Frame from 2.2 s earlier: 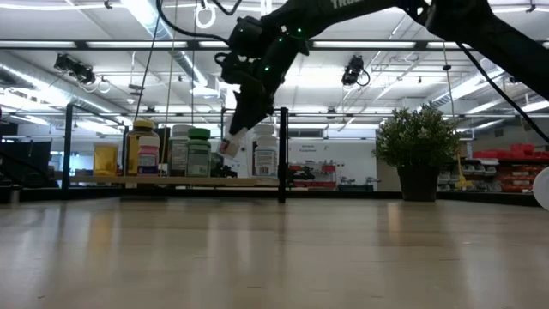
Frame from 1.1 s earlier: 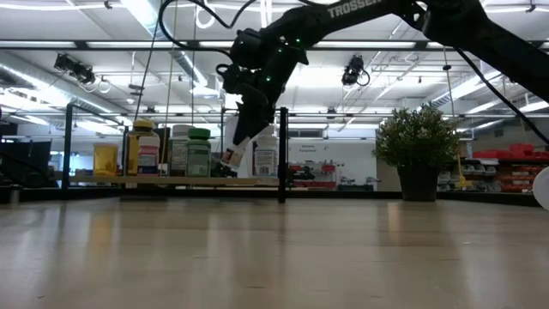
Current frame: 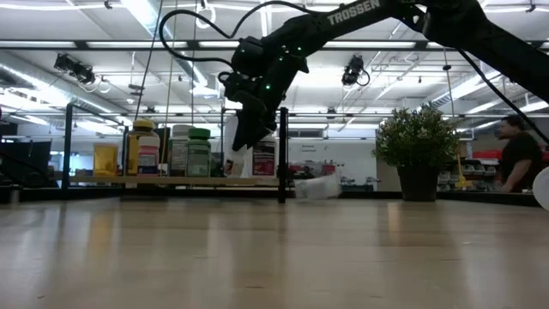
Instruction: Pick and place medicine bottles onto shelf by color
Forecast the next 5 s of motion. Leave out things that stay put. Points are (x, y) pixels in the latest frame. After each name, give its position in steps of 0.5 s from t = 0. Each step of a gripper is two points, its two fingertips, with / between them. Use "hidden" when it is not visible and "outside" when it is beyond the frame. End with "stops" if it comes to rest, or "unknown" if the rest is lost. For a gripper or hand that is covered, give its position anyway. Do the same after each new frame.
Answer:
square white medicine bottle: (318, 187) (371, 192) stops
robot's right gripper: (233, 148)/(239, 151) (237, 150)/(245, 152) (247, 92)/(256, 99) (297, 68)/(305, 75) (336, 117)/(344, 121) (366, 163)/(372, 164) (383, 183)/(386, 181) (380, 182)/(382, 180) (386, 195)/(387, 191) (390, 202)/(391, 197) (384, 199)/(385, 196)

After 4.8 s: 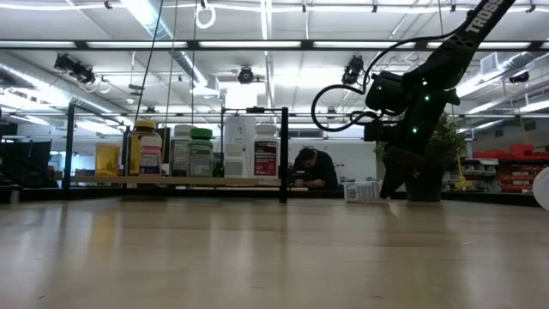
square white medicine bottle: (366, 191) (358, 177) (318, 106) (282, 47) (256, 3) (254, 2) (254, 1) (256, 1) (256, 0) (260, 1) (267, 2)
robot's right gripper: (382, 198)/(383, 195) (383, 197)/(385, 195) (354, 118)/(357, 125) (303, 62)/(306, 75) outside/(281, 19) outside/(276, 5) outside outside outside stops

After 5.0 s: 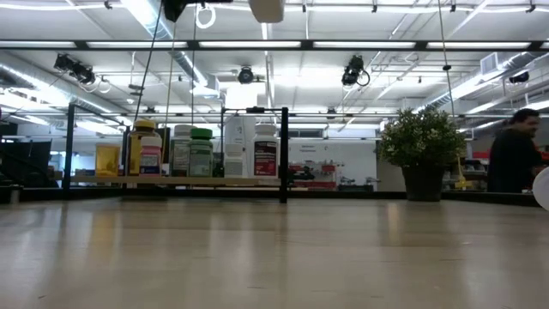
square white medicine bottle: (267, 2) (271, 35) (260, 57) (249, 79) (240, 97) (236, 104) (231, 113) (223, 125) (226, 134) (231, 142) (236, 148)
robot's right gripper: outside (268, 10)/(273, 21) (241, 76)/(248, 79) (239, 104)/(248, 106) (233, 70)/(244, 74) (237, 67)/(248, 71) (219, 95)/(230, 98) (215, 113)/(226, 115) (218, 117)/(229, 120) (225, 125)/(237, 128) (224, 133)/(237, 136)

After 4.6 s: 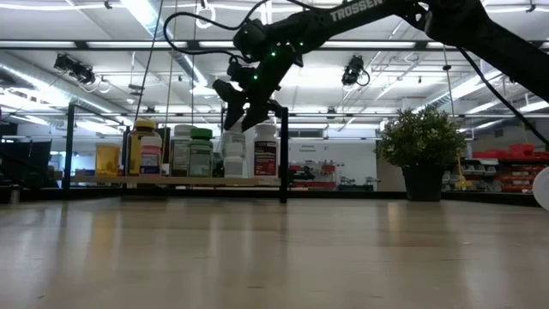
square white medicine bottle: (232, 143) (236, 149) (240, 154) (244, 158) stops
robot's right gripper: (225, 127)/(238, 130) (223, 135)/(236, 138) (221, 135)/(236, 138) (218, 131)/(234, 135) (219, 130)/(234, 134) (225, 96)/(239, 103) (224, 46)/(236, 59) (296, 32)/(302, 50) (353, 47)/(352, 57) (428, 94)/(429, 104) (536, 117)/(542, 129)

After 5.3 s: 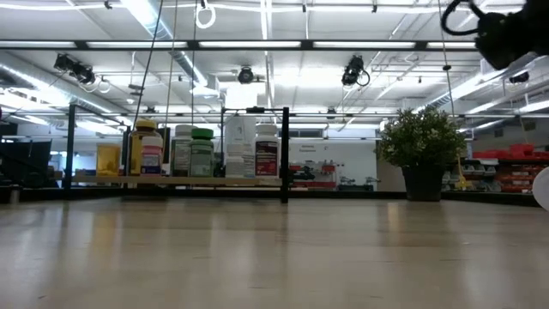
large round white bottle: (545, 189) (545, 189) (544, 190) (532, 190) (532, 191) (540, 195) stops

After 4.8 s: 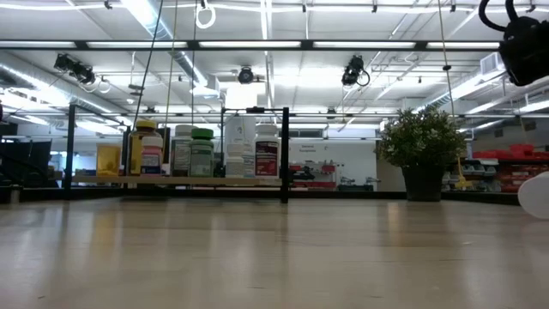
large round white bottle: (540, 196) (540, 196) (540, 196) (540, 196) (539, 196) (503, 166) (417, 92) (346, 32) (331, 19) stops
robot's left gripper: outside outside outside outside outside outside outside outside outside outside (318, 22)/outside
robot's right gripper: outside outside outside/(511, 152) outside/(518, 167) outside/(536, 207) outside (431, 114)/(427, 127) (324, 42)/(330, 58) (312, 27)/(320, 45) (311, 22)/(319, 40) (310, 18)/(318, 37)

